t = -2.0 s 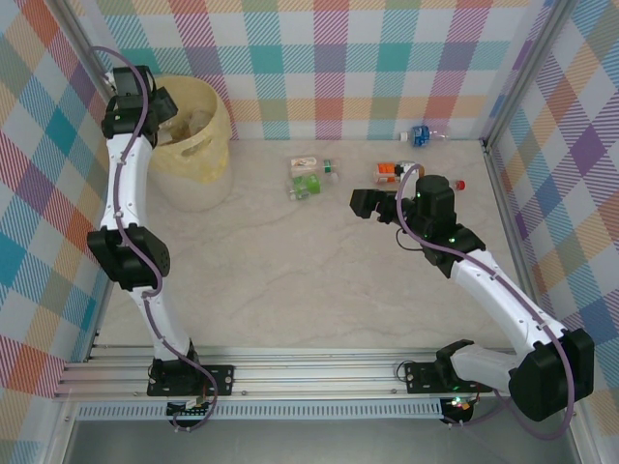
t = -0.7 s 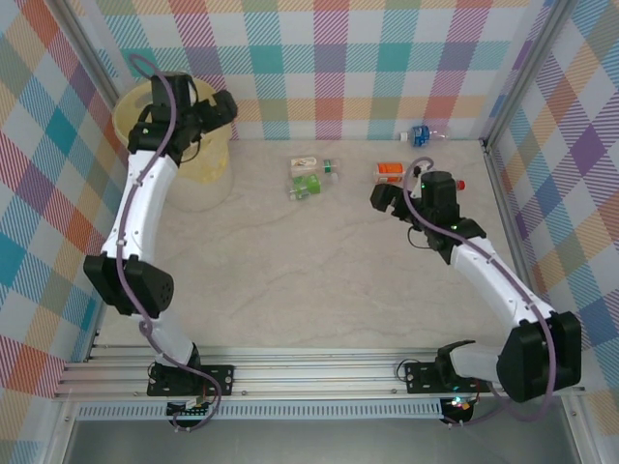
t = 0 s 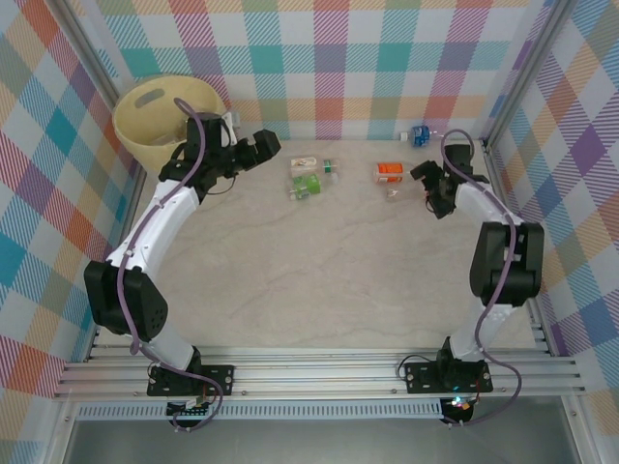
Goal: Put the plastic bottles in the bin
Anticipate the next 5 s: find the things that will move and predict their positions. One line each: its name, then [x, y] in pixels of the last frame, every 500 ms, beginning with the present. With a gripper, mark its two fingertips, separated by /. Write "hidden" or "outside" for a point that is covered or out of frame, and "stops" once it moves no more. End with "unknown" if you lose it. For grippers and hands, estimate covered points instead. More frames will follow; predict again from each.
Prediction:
clear bottle with red label: [423, 189] [423, 189] [423, 197] [413, 205] [376, 205] [356, 198] [348, 193] [349, 191] [329, 185] [272, 137] [193, 97]
robot's left gripper: [251, 157]/[277, 144] [242, 165]/[271, 153] [243, 169]/[272, 158] [266, 177]/[292, 171] [300, 197]/[324, 198] [336, 211]/[356, 219] [344, 211]/[357, 217] [343, 206]/[354, 211] [323, 202]/[335, 205] [270, 158]/[287, 160] [178, 106]/[200, 103]
robot's right gripper: [417, 177]/[433, 204] [429, 174]/[440, 200] [427, 185]/[434, 201] [421, 196]/[429, 210] [374, 188]/[385, 197] [345, 178]/[355, 185] [343, 175]/[353, 184] [349, 173]/[365, 188] [365, 158]/[384, 170] [371, 165]/[394, 178] [370, 166]/[393, 179]

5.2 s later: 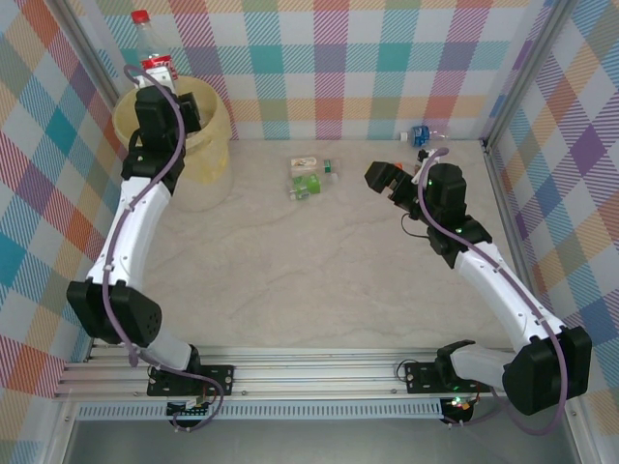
clear bottle with red label: [161, 80] [157, 83] [168, 111] hidden hidden [173, 129] stops
robot's left gripper: [161, 102]/[181, 97] [149, 101]/[169, 98] [155, 112]/[188, 103] [160, 119]/[194, 107] [209, 118]/[246, 114] [266, 119]/[299, 132] [288, 163]/[315, 176] [291, 174]/[317, 184] [285, 195]/[312, 205] [281, 181]/[309, 194] [293, 182]/[317, 196]
robot's right gripper: [370, 168]/[393, 181] [370, 172]/[393, 185] [369, 174]/[393, 188] [368, 175]/[392, 189] [368, 176]/[392, 190] [371, 175]/[395, 189] [375, 185]/[402, 196] stops

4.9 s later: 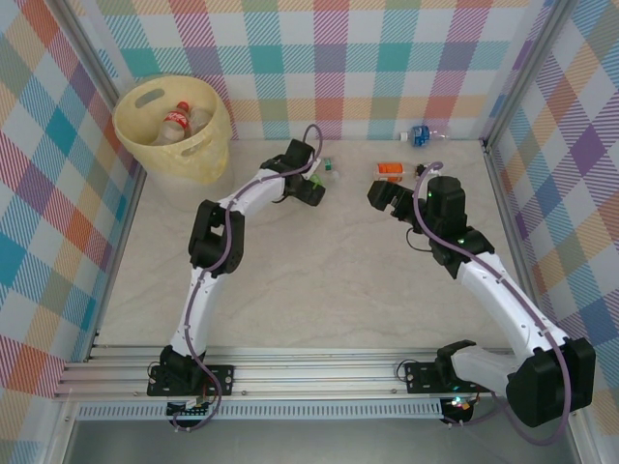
bottle with green label: [312, 185] [316, 185] [310, 190] [302, 177] [280, 145] [230, 101] hidden hidden hidden hidden hidden
robot's left gripper: [290, 181]/[316, 195] [299, 186]/[316, 198] [293, 197]/[307, 206] [285, 184]/[301, 191] [266, 156]/[285, 160] [195, 116]/[217, 114] [147, 119]/[167, 114] [114, 114]/[154, 111] [127, 118]/[166, 110] [177, 106]/[213, 97] [246, 115]/[279, 111]
robot's right gripper: [373, 186]/[401, 196] [373, 187]/[401, 196] [372, 187]/[399, 196] [351, 195]/[376, 197] [323, 209]/[348, 199] [323, 206]/[350, 194] [324, 205]/[351, 193] [325, 207]/[353, 194] [328, 204]/[356, 192] [339, 199]/[370, 189] [347, 197]/[380, 191]

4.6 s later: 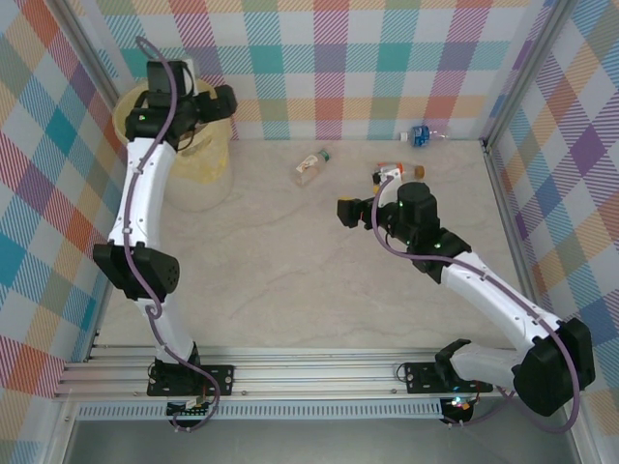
clear bottle with cream label and green neck band: [310, 166] [310, 166] [311, 166] [313, 165] [313, 164] [313, 164] [301, 178] [288, 167] [280, 156] [237, 115] [180, 78]
robot's left gripper: [192, 106]/[228, 98] [254, 118]/[286, 114] [277, 152]/[306, 150] [299, 164]/[325, 175] [297, 167]/[322, 179] [298, 170]/[316, 177] [288, 188]/[304, 192] [275, 183]/[293, 186] [265, 173]/[285, 176] [231, 137]/[253, 138] [164, 101]/[187, 97]
robot's right gripper: [341, 199]/[373, 190] [347, 197]/[380, 192] [347, 200]/[380, 195] [348, 198]/[381, 193] [350, 198]/[383, 194] [350, 199]/[384, 194] [348, 198]/[381, 193] [332, 205]/[361, 196] [321, 208]/[349, 197] [320, 205]/[348, 194] [322, 202]/[351, 192]

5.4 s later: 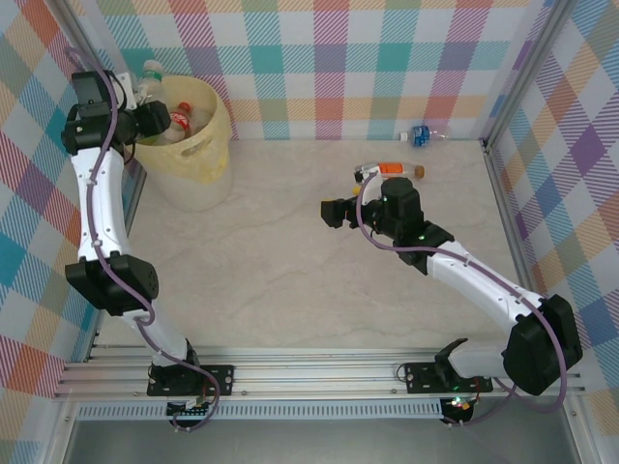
clear bottle with cream label and green neck band: [151, 94] [147, 109] [149, 107] [150, 106] [155, 106] [156, 107] [156, 107] hidden [156, 107] stops
robot's left gripper: [140, 121]/[161, 115] [132, 123]/[167, 113] [148, 113]/[177, 98] [158, 116]/[183, 99] [136, 93]/[166, 77] [147, 104]/[174, 89] [155, 89]/[185, 75] [225, 119]/[254, 110] [238, 166]/[266, 156] [226, 173]/[256, 161] [230, 179]/[260, 167]
robot's right gripper: [322, 202]/[352, 191] [325, 200]/[354, 189] [325, 199]/[355, 189] [326, 199]/[356, 189] [325, 201]/[355, 192] [326, 203]/[357, 193] [343, 196]/[375, 190] [377, 182]/[407, 178] [376, 172]/[400, 156] [382, 175]/[397, 151] [379, 188]/[388, 166]

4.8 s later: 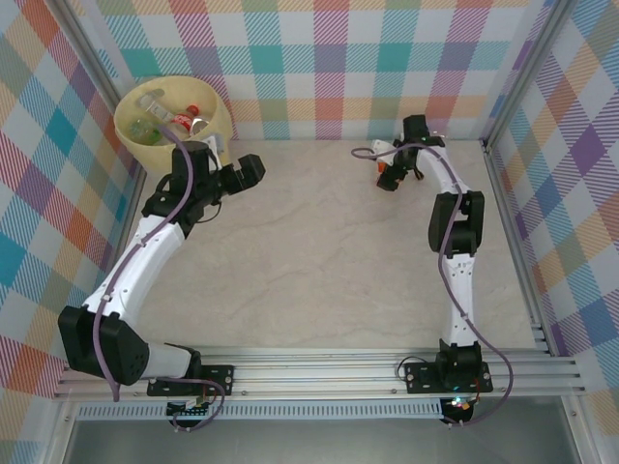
bottle with orange label: [398, 170] [396, 177] [394, 182] [388, 191] [379, 203] [368, 201] [355, 197] [333, 185] [305, 171] [249, 145] [193, 120]
robot's left gripper: [228, 176]/[258, 164] [230, 181]/[260, 169] [235, 182]/[264, 170] [275, 187]/[300, 182] [321, 208]/[342, 208] [353, 212]/[371, 217] [358, 213]/[370, 214] [345, 211]/[356, 213] [303, 177]/[319, 180] [198, 106]/[223, 104] [148, 97]/[172, 94]
robot's right gripper: [382, 182]/[392, 156] [377, 182]/[384, 169] [375, 173]/[386, 164] [376, 176]/[388, 178] [369, 191]/[376, 201] [358, 183]/[363, 195] [356, 180]/[360, 191] [363, 166]/[375, 188] [392, 169]/[412, 189] [396, 168]/[418, 188] [398, 167]/[420, 186]

